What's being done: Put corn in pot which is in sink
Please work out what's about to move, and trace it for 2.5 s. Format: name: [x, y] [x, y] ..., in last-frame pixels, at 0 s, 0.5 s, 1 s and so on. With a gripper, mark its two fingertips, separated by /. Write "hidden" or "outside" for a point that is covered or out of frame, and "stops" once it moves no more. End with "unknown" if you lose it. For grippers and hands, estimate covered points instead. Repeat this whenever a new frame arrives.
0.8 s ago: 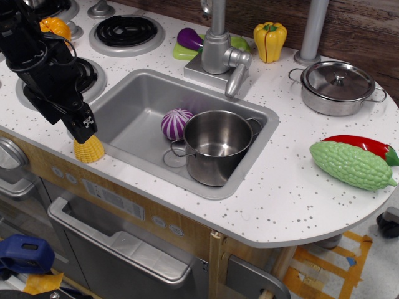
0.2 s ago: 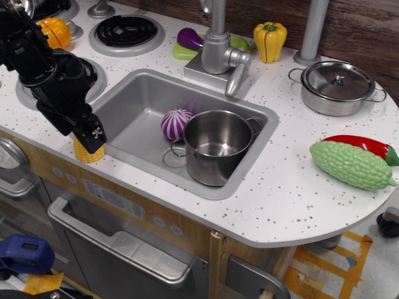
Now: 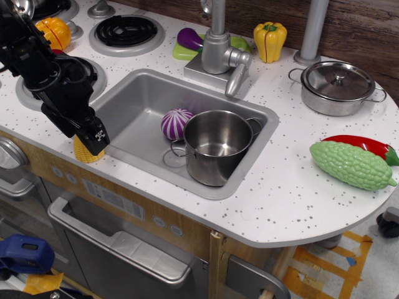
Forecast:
yellow toy corn piece: [89, 148] [88, 147] [94, 137] [133, 119] [180, 112] [208, 136]
black robot gripper: [70, 135]/[96, 153] [75, 138]/[97, 152] [83, 127]/[105, 142] [124, 110]/[146, 123] [170, 105]/[194, 116] [190, 109]/[222, 120]

